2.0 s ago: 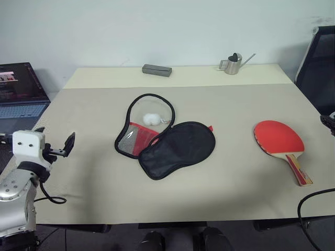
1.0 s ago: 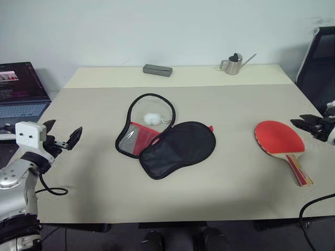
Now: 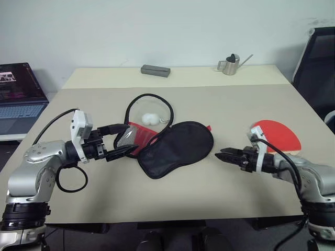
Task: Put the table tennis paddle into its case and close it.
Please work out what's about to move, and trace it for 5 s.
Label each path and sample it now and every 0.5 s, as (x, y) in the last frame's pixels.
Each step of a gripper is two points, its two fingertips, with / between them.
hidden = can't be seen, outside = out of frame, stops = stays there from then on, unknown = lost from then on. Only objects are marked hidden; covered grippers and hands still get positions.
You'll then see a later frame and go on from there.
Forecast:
black and red paddle case: (162, 139) (162, 139) (157, 139) (157, 139) (155, 138) (154, 138) (154, 137) (162, 141) (167, 143) (171, 144) (174, 142)
left gripper: (129, 126)/(139, 146) (132, 127)/(142, 145) (132, 127)/(142, 146) (132, 127)/(143, 146) (132, 128)/(143, 146) (132, 128)/(142, 146) (130, 132)/(140, 150) (133, 143)/(142, 163) (143, 146)/(151, 167) (154, 148)/(160, 171) (156, 149)/(162, 172)
right gripper: (215, 154)/(220, 150) (206, 151)/(211, 147) (194, 161)/(199, 157) (190, 162)/(194, 158) (185, 158)/(186, 154) (174, 157)/(172, 153) (179, 154)/(178, 153) (189, 157)/(188, 156) (197, 154)/(197, 152) (206, 148)/(205, 146) (209, 142)/(208, 140)

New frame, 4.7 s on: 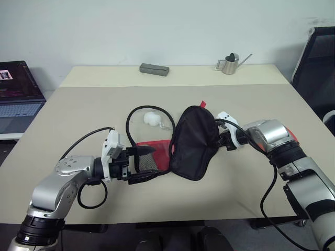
black and red paddle case: (173, 143) (175, 142) (176, 142) (176, 142) (176, 142) (176, 141) (176, 139) (179, 138) (181, 138) stops
left gripper: (156, 149)/(162, 172) (157, 149)/(163, 172) (158, 148)/(164, 171) (159, 147)/(165, 170) (161, 146)/(167, 168) (161, 146)/(167, 168) (159, 149)/(165, 171) (159, 150)/(164, 172) (159, 149)/(165, 171) (164, 143)/(169, 166) (178, 126)/(185, 150)
right gripper: (208, 145)/(207, 144) (209, 139)/(209, 137) (210, 141)/(209, 139) (209, 148)/(208, 146) (209, 156)/(207, 152) (199, 157)/(195, 153) (205, 152)/(204, 149) (209, 148)/(208, 146) (215, 143)/(216, 141) (237, 132)/(244, 129) (264, 150)/(284, 142)

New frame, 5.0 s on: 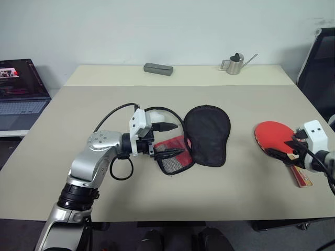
red table tennis paddle: (282, 146) (280, 146) (279, 147) (276, 144) (267, 128) (225, 115) (207, 123) (207, 126) stops
left gripper: (178, 126)/(185, 150) (183, 126)/(190, 151) (186, 126)/(192, 151) (176, 124)/(183, 148) (153, 119)/(162, 139) (144, 118)/(155, 137) (143, 118)/(154, 137) (144, 119)/(155, 138) (145, 119)/(156, 138) (151, 121)/(160, 141) (160, 124)/(168, 146)
right gripper: (264, 150)/(284, 142) (273, 158)/(293, 149) (281, 164)/(300, 154) (281, 163)/(295, 151) (269, 147)/(282, 135) (229, 135)/(240, 120) (212, 142)/(216, 125) (209, 144)/(211, 128) (208, 140)/(214, 125) (214, 142)/(225, 129) (226, 155)/(235, 145)

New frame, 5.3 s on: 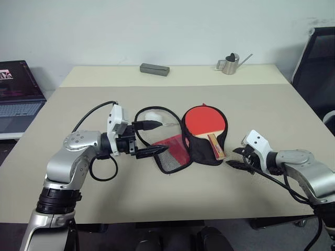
black and red paddle case: (181, 138) (182, 138) (181, 138) (181, 138) (183, 137) (186, 136) (188, 135) (206, 129) (208, 134) stops
left gripper: (162, 124)/(169, 147) (163, 124)/(169, 147) (162, 124)/(169, 147) (146, 123)/(157, 142) (133, 124)/(147, 138) (133, 127)/(147, 137) (147, 122)/(161, 132) (188, 99)/(202, 113) (197, 110)/(209, 126) (178, 113)/(187, 130) (160, 117)/(168, 134)
right gripper: (226, 162)/(232, 151) (224, 157)/(227, 154) (216, 155)/(218, 153) (221, 135)/(222, 134) (224, 126)/(225, 123) (224, 122)/(225, 120) (226, 123)/(227, 121) (230, 123)/(231, 121) (235, 129)/(239, 125) (228, 136)/(238, 129) (218, 139)/(231, 132)

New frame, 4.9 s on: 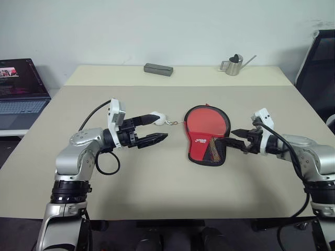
black and red paddle case: (207, 134) (207, 134) (207, 134) (205, 133) (202, 132) (198, 141) (198, 163) (196, 165) (195, 168) stops
red table tennis paddle: (208, 129) (208, 129) (207, 129) (205, 129) (202, 129) (198, 137) (197, 156) (196, 159) (195, 161) stops
white plush zipper charm: (158, 119) (157, 119) (157, 119) (154, 119) (152, 119) (151, 119) (158, 124) (158, 125) (158, 127) stops
left gripper: (160, 117)/(168, 134) (161, 115)/(169, 132) (161, 113)/(170, 131) (155, 121)/(163, 140) (149, 132)/(157, 151) (147, 152)/(149, 175) (150, 151)/(151, 175) (151, 151)/(153, 174) (153, 151)/(155, 174) (152, 144)/(157, 164) (147, 131)/(157, 146)
right gripper: (217, 140)/(231, 131) (221, 136)/(233, 135) (214, 141)/(222, 143) (212, 141)/(217, 143) (209, 140)/(211, 142) (206, 149)/(208, 151) (208, 169)/(210, 172) (208, 172)/(214, 173) (209, 175)/(217, 174) (205, 164)/(216, 157) (195, 161)/(205, 149)

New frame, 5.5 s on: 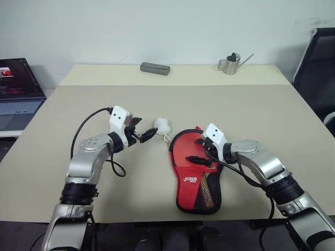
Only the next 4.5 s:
white plush zipper charm: (162, 127) (162, 126) (163, 126) (165, 128) (168, 129) (173, 129) (181, 126) (181, 123) (185, 116) (197, 113)
left gripper: (142, 119)/(158, 128) (154, 121)/(169, 128) (159, 124)/(172, 131) (163, 127)/(173, 132) (166, 130)/(174, 134) (171, 130)/(176, 133) (178, 128)/(183, 131) (179, 124)/(184, 126) (183, 118)/(188, 120) (195, 114)/(200, 116)
right gripper: (185, 158)/(194, 142) (182, 158)/(191, 142) (180, 157)/(191, 142) (179, 157)/(190, 143) (177, 158)/(188, 144) (174, 157)/(186, 144) (171, 157)/(183, 144) (170, 157)/(184, 145) (174, 159)/(187, 147) (175, 164)/(190, 153)

